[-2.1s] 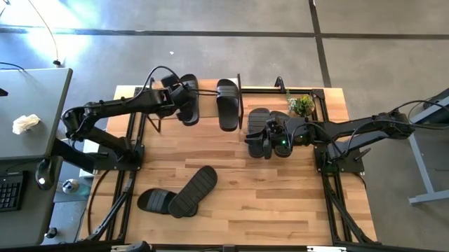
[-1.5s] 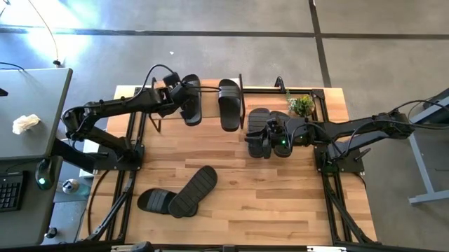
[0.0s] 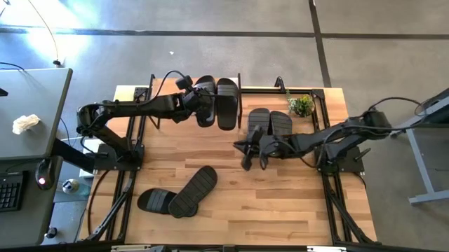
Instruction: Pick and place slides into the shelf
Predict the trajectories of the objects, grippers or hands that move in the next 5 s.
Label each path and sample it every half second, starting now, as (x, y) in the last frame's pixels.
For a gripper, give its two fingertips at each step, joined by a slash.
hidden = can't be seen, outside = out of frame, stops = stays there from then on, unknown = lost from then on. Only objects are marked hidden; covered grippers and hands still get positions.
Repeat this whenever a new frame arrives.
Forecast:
robot's left gripper: (201, 91)/(201, 91) (201, 91)/(202, 92) (199, 88)/(201, 92) (200, 86)/(203, 91) (199, 85)/(203, 92) (197, 83)/(203, 92) (200, 106)/(205, 117) (194, 174)/(190, 183) (184, 195)/(181, 203) (182, 187)/(181, 193) (181, 185)/(181, 191)
robot's right gripper: (233, 144)/(234, 143) (232, 131)/(232, 131) (233, 125)/(233, 125) (233, 125)/(233, 125) (232, 126)/(233, 125) (230, 131)/(232, 129) (231, 162)/(231, 160) (244, 172)/(242, 171) (262, 166)/(261, 164) (267, 168)/(267, 166) (265, 159)/(265, 156)

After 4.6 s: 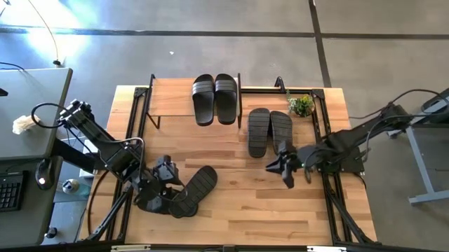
black slide sandal: (258, 132) (258, 132) (258, 132) (258, 132) (258, 132) (259, 131) (259, 128) (262, 127) (264, 128) (259, 145) (258, 173)
robot's left gripper: (181, 186)/(181, 193) (181, 184)/(182, 191) (181, 179)/(182, 185) (182, 178)/(183, 185) (181, 176)/(183, 182) (182, 174)/(183, 180) (182, 174)/(184, 180) (183, 174)/(184, 180) (186, 173)/(188, 179) (193, 173)/(196, 180) (197, 178)/(198, 184)
robot's right gripper: (265, 170)/(266, 168) (265, 157)/(265, 154) (262, 163)/(262, 159) (261, 164)/(258, 154) (260, 162)/(258, 153) (259, 156)/(259, 147) (259, 148)/(259, 144) (261, 139)/(262, 137) (267, 130)/(270, 127) (269, 134)/(271, 132) (273, 175)/(275, 174)

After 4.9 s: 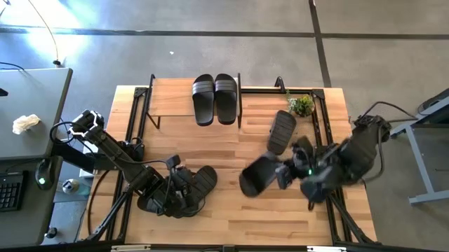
black slide sandal: (260, 174) (250, 166) (239, 158) (236, 156) (237, 160) (239, 162) stops
robot's left gripper: (197, 176)/(199, 182) (198, 192)/(198, 199) (197, 201)/(196, 208) (196, 204)/(194, 211) (196, 204)/(194, 211) (196, 204)/(194, 211) (192, 201)/(190, 208) (189, 202)/(188, 208) (180, 204)/(179, 210) (173, 208)/(172, 214) (177, 208)/(175, 215)
robot's right gripper: (273, 167)/(276, 165) (262, 185)/(263, 185) (259, 165)/(260, 165) (256, 160)/(257, 161) (256, 170)/(263, 170) (262, 178)/(270, 178) (267, 168)/(273, 165) (268, 159)/(268, 159) (258, 158)/(258, 158) (260, 166)/(260, 166) (247, 172)/(247, 172)

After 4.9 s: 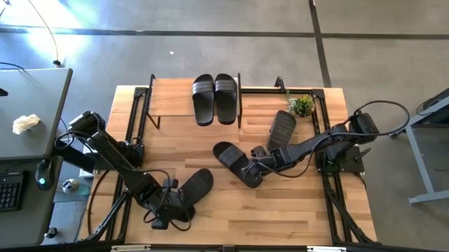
robot's left gripper: (176, 208)/(175, 215) (178, 210)/(177, 217) (176, 208)/(174, 214) (191, 199)/(190, 206) (205, 194)/(203, 201) (196, 197)/(195, 203) (186, 199)/(185, 205) (188, 206)/(186, 212) (190, 208)/(188, 214) (193, 204)/(191, 211) (194, 203)/(192, 209)
robot's right gripper: (250, 172)/(250, 172) (247, 160)/(247, 160) (266, 158)/(266, 158) (278, 161)/(278, 161) (271, 163)/(271, 163) (269, 165)/(269, 165) (275, 161)/(275, 161) (274, 161)/(275, 158) (274, 163)/(277, 154) (278, 158)/(281, 149) (276, 151)/(280, 143)

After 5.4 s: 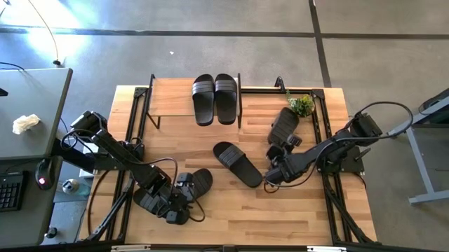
black slide sandal: (283, 127) (278, 133) (266, 137) (258, 141) (260, 145) (259, 147) (252, 146) (248, 148) (246, 151) (247, 152) (247, 160)
robot's left gripper: (194, 202)/(193, 209) (196, 201)/(194, 208) (203, 201)/(202, 208) (211, 174)/(213, 181) (218, 155)/(218, 159) (219, 144)/(218, 147) (221, 145)/(220, 148) (223, 146)/(222, 149) (223, 145)/(222, 148) (222, 148)/(222, 149) (222, 156)/(222, 156)
robot's right gripper: (277, 146)/(279, 144) (274, 141)/(276, 140) (267, 139)/(269, 138) (275, 143)/(277, 141) (289, 156)/(290, 154) (288, 157)/(290, 155) (277, 153)/(278, 151) (270, 155)/(271, 153) (270, 156)/(271, 154) (270, 156)/(271, 154) (272, 167)/(274, 162)

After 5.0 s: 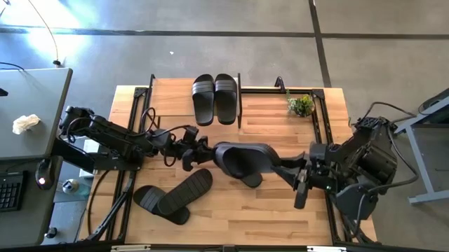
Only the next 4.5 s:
black slide sandal: (247, 159) (248, 172) (235, 188) (228, 193) (228, 189) (228, 192) stops
robot's left gripper: (222, 155)/(222, 155) (218, 164)/(217, 164) (206, 176)/(206, 177) (202, 179)/(202, 179) (201, 178)/(202, 178) (199, 181)/(199, 181) stops
robot's right gripper: (271, 165)/(273, 160) (283, 186)/(285, 179) (297, 203)/(298, 195) (288, 197)/(284, 190) (277, 200)/(273, 196) (270, 208)/(263, 203) (261, 209)/(255, 203) (260, 213)/(255, 208) (262, 212)/(257, 207) (253, 206)/(252, 204)

